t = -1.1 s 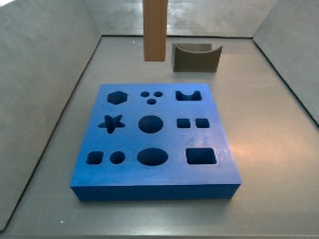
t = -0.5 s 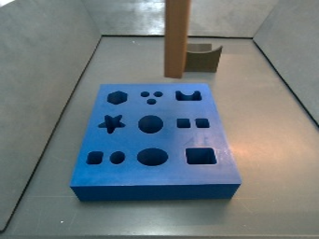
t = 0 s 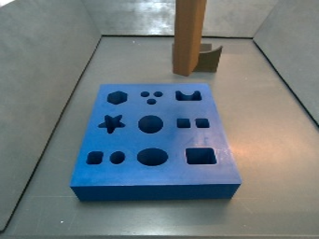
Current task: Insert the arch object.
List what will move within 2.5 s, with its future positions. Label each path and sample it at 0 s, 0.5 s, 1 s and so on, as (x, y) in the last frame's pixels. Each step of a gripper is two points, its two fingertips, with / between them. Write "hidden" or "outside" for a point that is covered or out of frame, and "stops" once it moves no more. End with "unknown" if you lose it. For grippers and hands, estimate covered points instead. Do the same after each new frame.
brown arch peg: (189, 31) (188, 33) (187, 40) (186, 49) (192, 55) (197, 64)
gripper: outside outside (199, 16)/(186, 8) (191, 34)/(187, 25) (194, 41)/(192, 31) (201, 46)/(199, 36)

